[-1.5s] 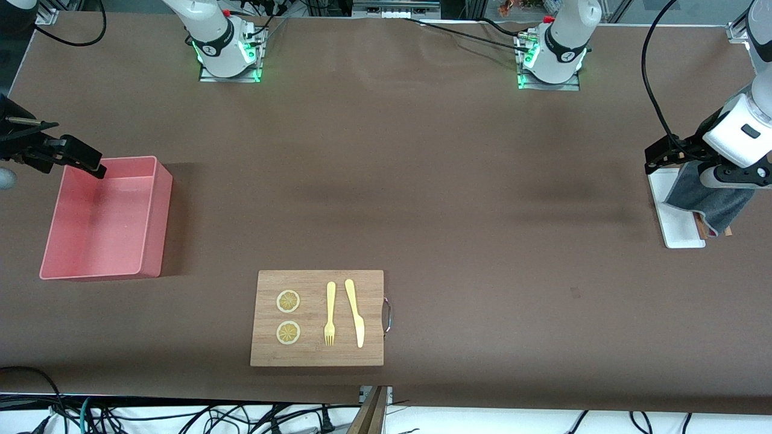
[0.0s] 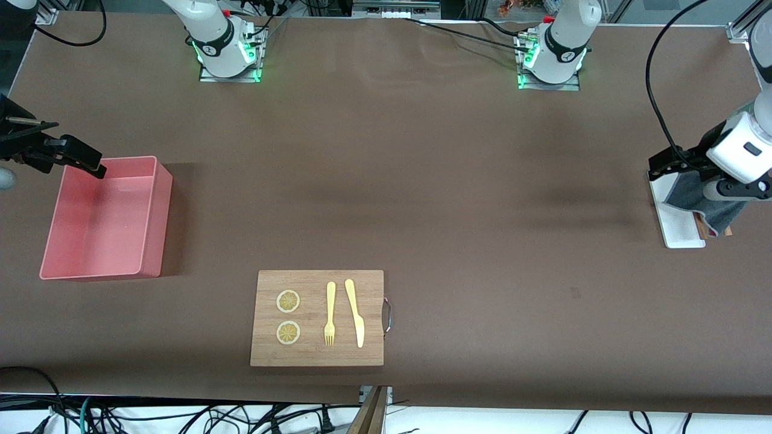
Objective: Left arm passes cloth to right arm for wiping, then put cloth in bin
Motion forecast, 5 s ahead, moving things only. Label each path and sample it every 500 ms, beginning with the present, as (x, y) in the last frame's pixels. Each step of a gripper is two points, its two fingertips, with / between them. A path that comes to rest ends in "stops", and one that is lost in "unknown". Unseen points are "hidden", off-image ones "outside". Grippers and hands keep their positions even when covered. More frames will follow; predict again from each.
dark grey cloth: (710, 193) (710, 193) (710, 193) (710, 193) (710, 193) (710, 191) (709, 190) (706, 189) (703, 192) (679, 201) (601, 205)
robot's left gripper: (652, 176)/(700, 177) (675, 198)/(717, 203) (691, 214)/(730, 229) (703, 204)/(735, 228) (711, 203)/(737, 230) (710, 206)/(730, 230) (711, 207)/(730, 229) (715, 216)/(719, 221) (717, 215)/(718, 216) (717, 207)/(718, 208) (633, 205)/(635, 205)
robot's right gripper: (52, 169)/(101, 174) (52, 169)/(101, 174) (52, 170)/(101, 175) (53, 171)/(102, 175) (55, 173)/(104, 176) (61, 177)/(109, 180) (65, 180)/(113, 184) (84, 190)/(129, 193) (102, 187)/(145, 194) (129, 182)/(169, 194) (169, 181)/(203, 198)

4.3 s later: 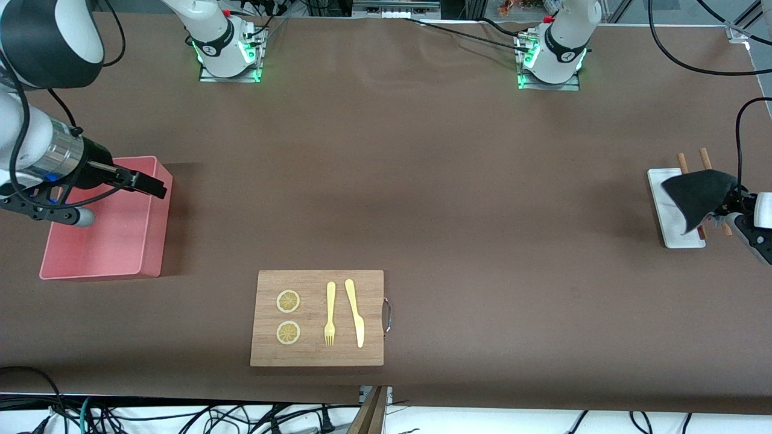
dark grey cloth: (698, 197) (637, 211) (520, 193) (421, 186) (368, 188) (355, 189) (361, 187) (360, 186) (358, 196) (355, 207) (351, 212)
robot's left gripper: (722, 210)/(723, 211) (666, 207)/(667, 208) (543, 184)/(544, 184) (430, 173)/(432, 173) (379, 172)/(380, 172) (363, 174)/(365, 173) (363, 174)/(364, 173) (363, 174)/(364, 173) (363, 174)/(364, 174) (368, 189)/(390, 176) (428, 216)/(457, 196)
robot's right gripper: (121, 183)/(162, 194) (153, 178)/(189, 193) (224, 186)/(254, 209) (273, 189)/(298, 217) (304, 192)/(328, 220) (328, 185)/(349, 213) (348, 179)/(364, 206) (365, 188)/(367, 191) stops

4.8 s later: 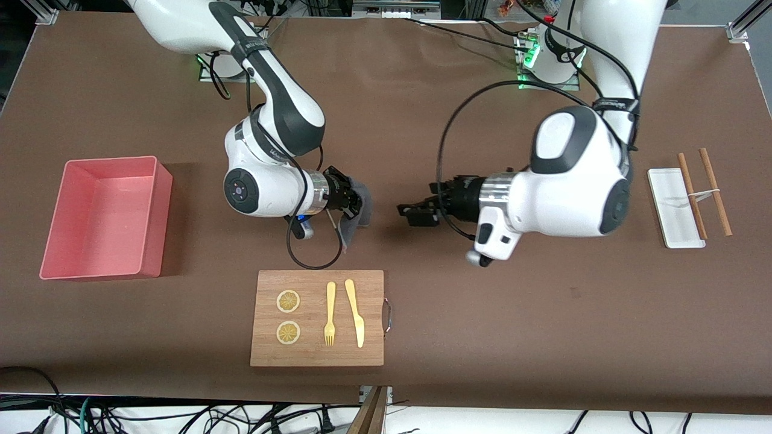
dark grey cloth: (353, 212) (349, 212) (345, 212) (317, 214) (285, 216) (267, 217) (313, 218) (350, 217) (364, 211) (332, 211) (286, 215)
robot's left gripper: (398, 207)/(427, 186) (482, 220)/(513, 204) (575, 182)/(612, 170) (609, 158)/(652, 151) (615, 170)/(662, 167) (639, 177)/(686, 173) (655, 178)/(703, 173) (654, 181)/(702, 176) (659, 185)/(708, 180) stops
robot's right gripper: (360, 192)/(361, 193) (367, 186)/(367, 186) (333, 202)/(333, 203) (270, 211)/(271, 212) (227, 214)/(228, 214) (256, 213)/(257, 213) (311, 216)/(312, 216) (360, 209)/(360, 210) (365, 210)/(365, 211) (308, 216)/(308, 216) (254, 218)/(255, 218)

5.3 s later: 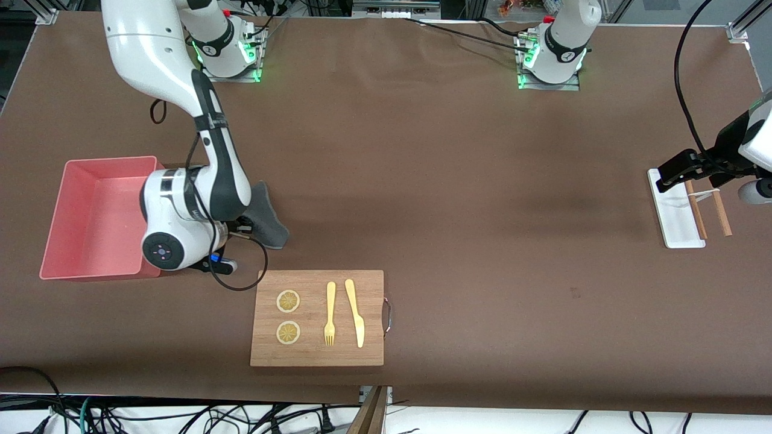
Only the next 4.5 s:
dark grey cloth: (262, 218) (186, 197) (130, 191) (105, 196) (109, 203) (115, 205) stops
robot's right gripper: (237, 217)/(238, 217) (164, 193)/(165, 193) (84, 181)/(85, 181) (77, 196)/(78, 196) (93, 203)/(94, 203) (84, 209)/(106, 207) (66, 215)/(102, 210) (48, 203)/(90, 198) (40, 164)/(87, 162) (21, 147)/(71, 145)

